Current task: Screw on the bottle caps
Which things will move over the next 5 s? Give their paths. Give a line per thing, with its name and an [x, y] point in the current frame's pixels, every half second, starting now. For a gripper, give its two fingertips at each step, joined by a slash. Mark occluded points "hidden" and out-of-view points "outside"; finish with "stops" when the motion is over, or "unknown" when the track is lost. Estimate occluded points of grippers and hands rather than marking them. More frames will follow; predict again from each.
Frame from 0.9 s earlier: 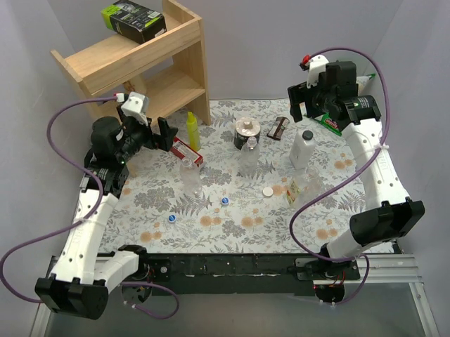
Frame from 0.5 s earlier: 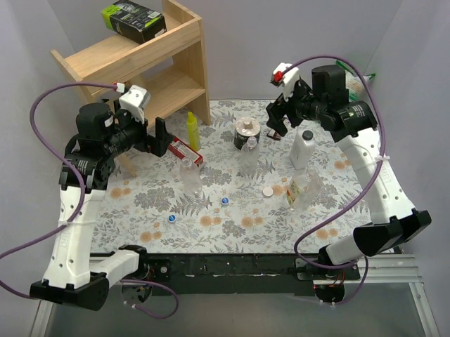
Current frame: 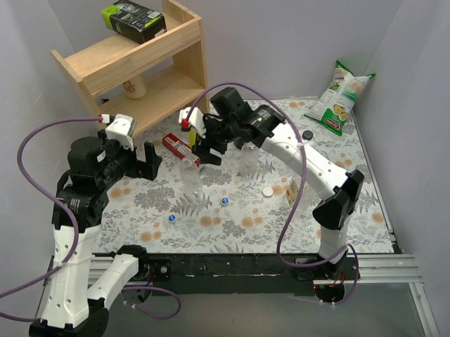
clear plastic bottle: [191, 176] [191, 176] [191, 176] [191, 176] [194, 168] [204, 153] [212, 167] [210, 173] [209, 175] [208, 172] [196, 154]
robot's left gripper: [132, 148]/[161, 156] [135, 158]/[162, 169] [139, 161]/[165, 172] [144, 169]/[168, 180] [172, 172]/[187, 192] [198, 173]/[208, 195] [199, 164]/[212, 184] [213, 175]/[219, 196] [216, 177]/[220, 193] [216, 182]/[219, 192] [197, 165]/[205, 173]
robot's right gripper: [202, 161]/[204, 138] [187, 166]/[189, 145] [183, 165]/[185, 150] [181, 166]/[182, 158] [191, 146]/[193, 138] [201, 140]/[203, 131] [208, 156]/[209, 148] [205, 158]/[206, 151] [204, 160]/[205, 152] [210, 161]/[211, 149] [237, 170]/[239, 156]

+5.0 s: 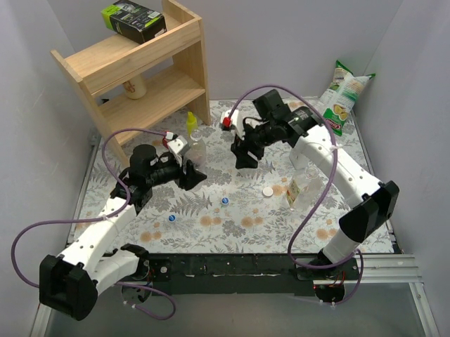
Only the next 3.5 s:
clear plastic bottle: [197, 154] [172, 154] [152, 150] [154, 153] [171, 166] [197, 186] [205, 192] [205, 192]
blue and white bottle cap: [224, 201] [224, 201] hidden hidden hidden [222, 170] [220, 172] [217, 174]
robot's left gripper: [199, 167]/[207, 175] [173, 171]/[183, 177] [158, 167]/[168, 169] [159, 167]/[169, 170] [175, 180]/[182, 188] [206, 199]/[208, 211] stops
robot's right gripper: [236, 167]/[239, 151] [232, 197]/[229, 184] [223, 207]/[219, 195] [225, 206]/[222, 198] [221, 185]/[219, 178] [220, 170]/[219, 161] [218, 176]/[216, 168] [214, 181]/[212, 172]

